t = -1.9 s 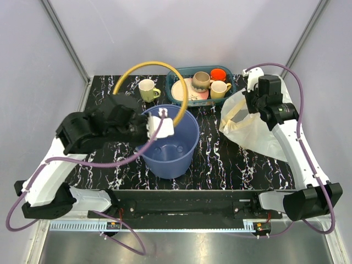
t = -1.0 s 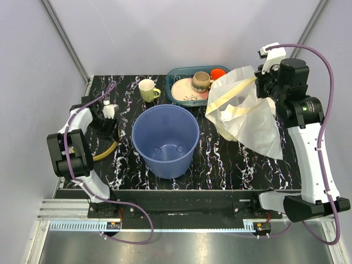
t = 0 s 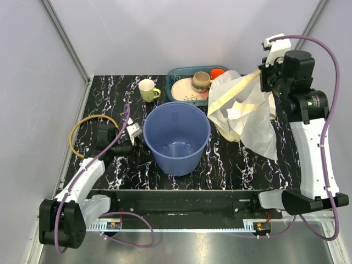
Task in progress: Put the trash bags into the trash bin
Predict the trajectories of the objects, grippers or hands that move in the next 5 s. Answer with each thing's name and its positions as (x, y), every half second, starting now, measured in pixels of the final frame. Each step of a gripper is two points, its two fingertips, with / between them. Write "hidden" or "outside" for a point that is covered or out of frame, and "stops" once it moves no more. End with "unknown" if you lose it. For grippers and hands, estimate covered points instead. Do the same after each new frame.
blue trash bin: (177, 138) (185, 134) stops
white trash bag with yellow rim: (243, 113) (237, 84) (222, 85) (207, 86) (200, 91) (180, 86) (196, 105) (209, 113) (206, 114) (216, 113) (217, 113)
robot's left gripper: (150, 149)/(155, 157) (143, 128)/(151, 136) (125, 92)/(137, 109) (153, 77)/(160, 100) (156, 75)/(163, 98) (139, 73)/(139, 73) (168, 102)/(168, 102) (167, 125)/(171, 133) (140, 105)/(143, 112) (178, 120)/(178, 120) (178, 119)/(178, 119)
robot's right gripper: (262, 74)/(262, 74) (287, 19)/(287, 19) (256, 0)/(256, 0) (211, 20)/(211, 20) (206, 23)/(206, 23) (193, 22)/(193, 22) (212, 50)/(212, 50) (214, 66)/(214, 66) (217, 68)/(217, 68) (219, 68)/(219, 68) (221, 68)/(221, 68)

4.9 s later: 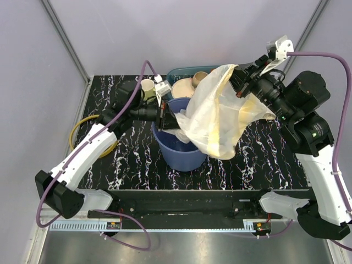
white trash bag with yellow rim: (220, 112) (207, 118) (201, 121) (197, 124) (193, 126) (190, 127) (188, 130) (184, 127) stops
robot's left gripper: (183, 126)/(183, 126) (167, 105)/(171, 110) (150, 116)/(155, 136) (166, 117)/(173, 132) (171, 125)/(172, 127) (158, 119)/(158, 119) (157, 119)/(157, 119) (152, 117)/(152, 117) (143, 123)/(143, 123) (143, 127)/(143, 127) (148, 128)/(148, 128)
robot's right gripper: (223, 66)/(223, 66) (216, 73)/(216, 73) (205, 77)/(205, 77) (190, 82)/(190, 82) (182, 86)/(182, 86) (179, 95)/(187, 86) (206, 105)/(216, 95) (208, 128)/(222, 119) (221, 138)/(222, 137) (221, 132)/(233, 123) (204, 108)/(216, 104)

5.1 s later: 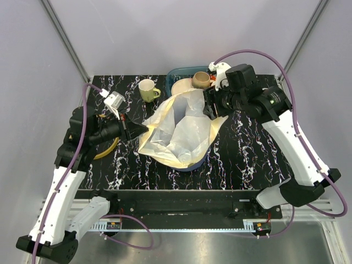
robot's left gripper: (148, 128)/(148, 128) (145, 127)/(145, 127) (145, 133)/(145, 133) (146, 133)/(146, 133) (145, 133)/(145, 133) (144, 133)/(144, 133) (142, 136)/(142, 136) (138, 127)/(145, 135) (151, 122)/(156, 138) (164, 123)/(164, 123) (159, 92)/(159, 92)
robot's right gripper: (204, 112)/(216, 107) (218, 129)/(220, 127) (224, 136)/(226, 134) (230, 133)/(246, 122) (219, 114)/(235, 112) (228, 128)/(228, 128) (228, 130)/(228, 130) (226, 118)/(226, 118) (225, 118)/(225, 118) (225, 117)/(225, 117) (223, 115)/(225, 113)

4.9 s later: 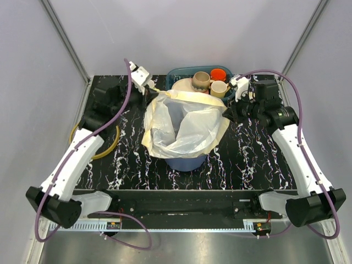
blue trash bin: (185, 134) (185, 134) (185, 134) (185, 134) (185, 134) (185, 134) (185, 130) (185, 126) (185, 122) stops
robot's left gripper: (158, 93)/(158, 93) (159, 92)/(159, 92) (160, 108)/(160, 108) (143, 111)/(150, 110) (142, 137)/(146, 134) (144, 133)/(146, 129) (147, 132)/(149, 129) (157, 138)/(157, 138) (159, 133)/(159, 133) (152, 140)/(152, 140) (151, 147)/(151, 147)
robot's right gripper: (223, 115)/(225, 114) (220, 112)/(221, 111) (216, 120)/(216, 120) (216, 129)/(216, 129) (217, 138)/(217, 138) (216, 143)/(216, 143) (215, 143)/(215, 143) (211, 147)/(211, 147) (208, 142)/(208, 142) (218, 146)/(218, 146) (220, 148)/(220, 148)

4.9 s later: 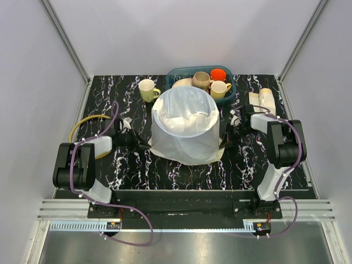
robot's left gripper: (150, 146)/(150, 146) (148, 153)/(148, 153) (125, 136)/(136, 132) (114, 97)/(127, 111) (149, 110)/(151, 125) (156, 112)/(156, 119) (155, 125)/(155, 125) (155, 130)/(155, 130) (153, 132)/(153, 138) (143, 119)/(145, 137) (152, 116)/(153, 132)
robot's right gripper: (220, 148)/(220, 148) (224, 143)/(224, 143) (230, 135)/(242, 134) (234, 118)/(246, 107) (216, 132)/(220, 117) (216, 126)/(217, 120) (215, 130)/(215, 130) (214, 136)/(214, 136) (214, 136)/(214, 134) (219, 130)/(224, 112) (214, 123)/(216, 112)

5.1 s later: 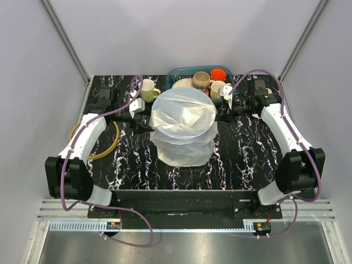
white trash bag with yellow rim: (184, 127) (183, 127) (184, 129) (184, 134) stops
robot's left gripper: (154, 115)/(155, 129) (156, 127)/(156, 127) (160, 141)/(160, 142) (165, 160)/(162, 169) (143, 123)/(143, 130) (163, 144)/(162, 151) (147, 131)/(147, 146) (155, 115)/(154, 128) (156, 138)/(156, 138) (154, 143)/(154, 143) (146, 131)/(145, 147)
robot's right gripper: (213, 120)/(214, 118) (212, 125)/(212, 125) (210, 127)/(212, 116) (231, 113)/(238, 98) (216, 138)/(220, 123) (212, 127)/(215, 116) (226, 123)/(230, 106) (217, 131)/(219, 113) (214, 127)/(215, 124) (215, 134)/(215, 134) (219, 138)/(223, 121)

